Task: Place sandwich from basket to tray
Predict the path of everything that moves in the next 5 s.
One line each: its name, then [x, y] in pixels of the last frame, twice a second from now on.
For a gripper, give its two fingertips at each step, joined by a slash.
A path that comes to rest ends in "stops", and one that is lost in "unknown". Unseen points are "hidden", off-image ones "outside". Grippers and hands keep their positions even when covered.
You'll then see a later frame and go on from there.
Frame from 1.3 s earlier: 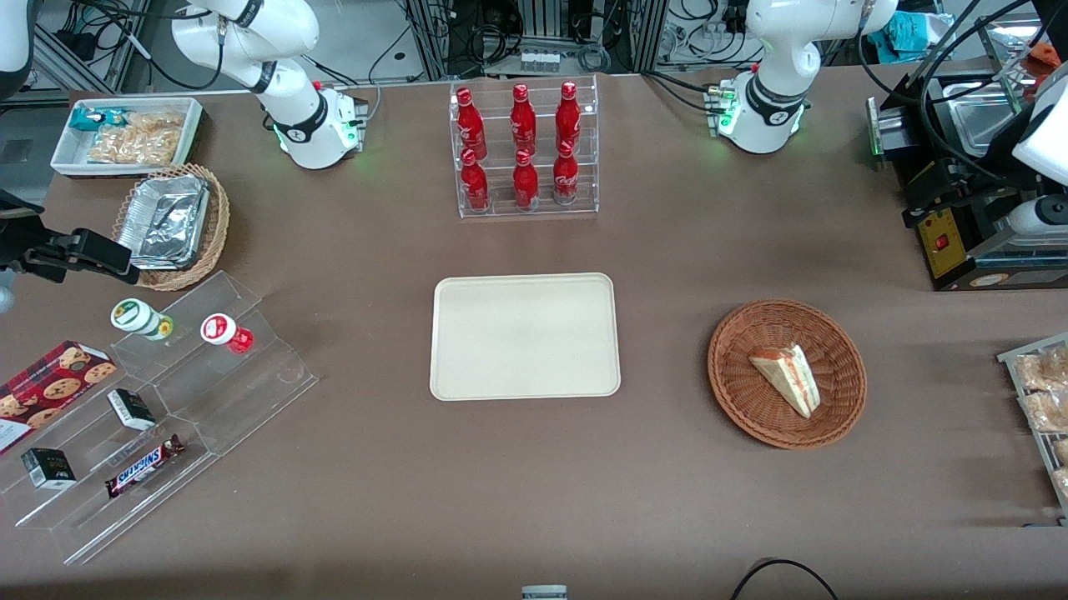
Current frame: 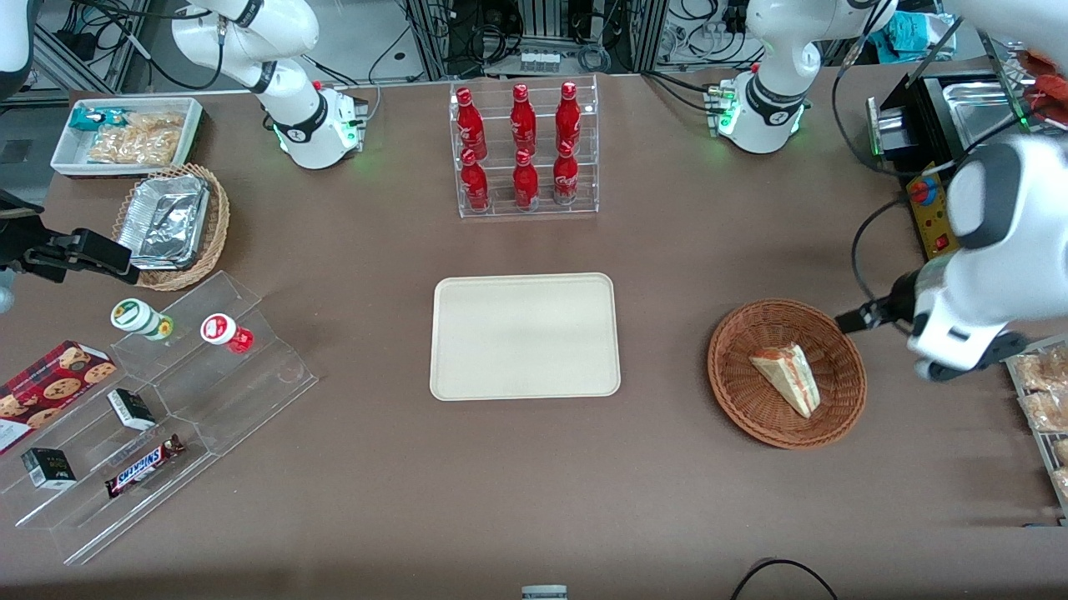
triangular sandwich: [789, 377] [789, 377] [789, 377] [789, 377] [757, 379] [633, 358] [581, 346] [539, 336] stops
gripper: [840, 323]/[892, 302] [794, 377]/[831, 347] [780, 378]/[815, 349] [776, 371]/[799, 351] [751, 367]/[764, 359] [621, 322]/[634, 319] [547, 314]/[560, 313] [534, 319]/[546, 318] [519, 322]/[549, 320] [572, 308]/[625, 303] [703, 282]/[760, 278]

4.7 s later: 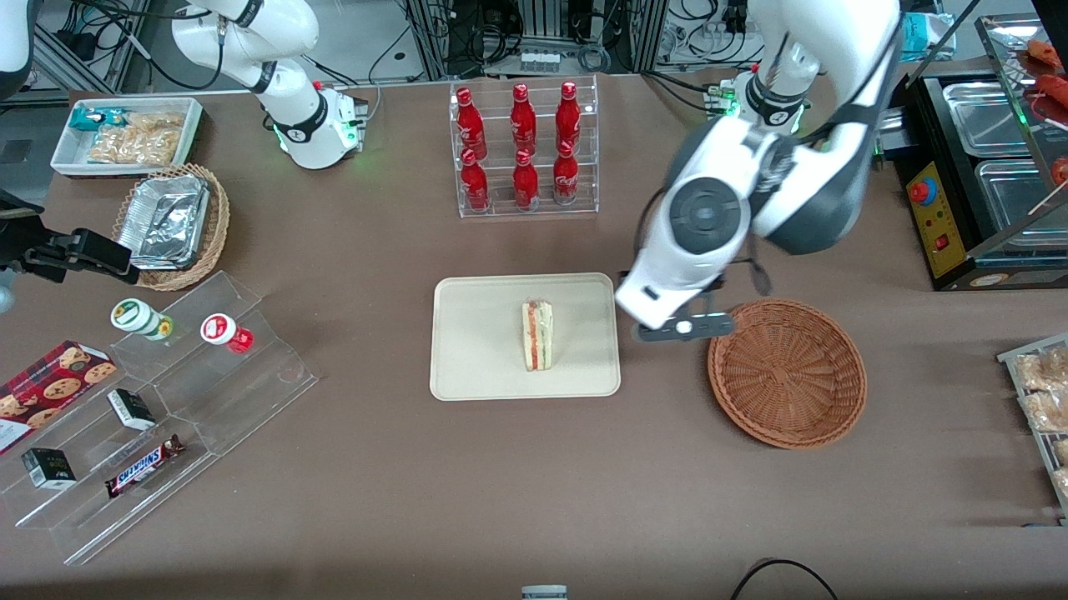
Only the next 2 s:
gripper: [637, 295]/[693, 289] [767, 274]/[826, 271] [828, 268]/[890, 265] [852, 258]/[921, 256] [864, 239]/[936, 237]

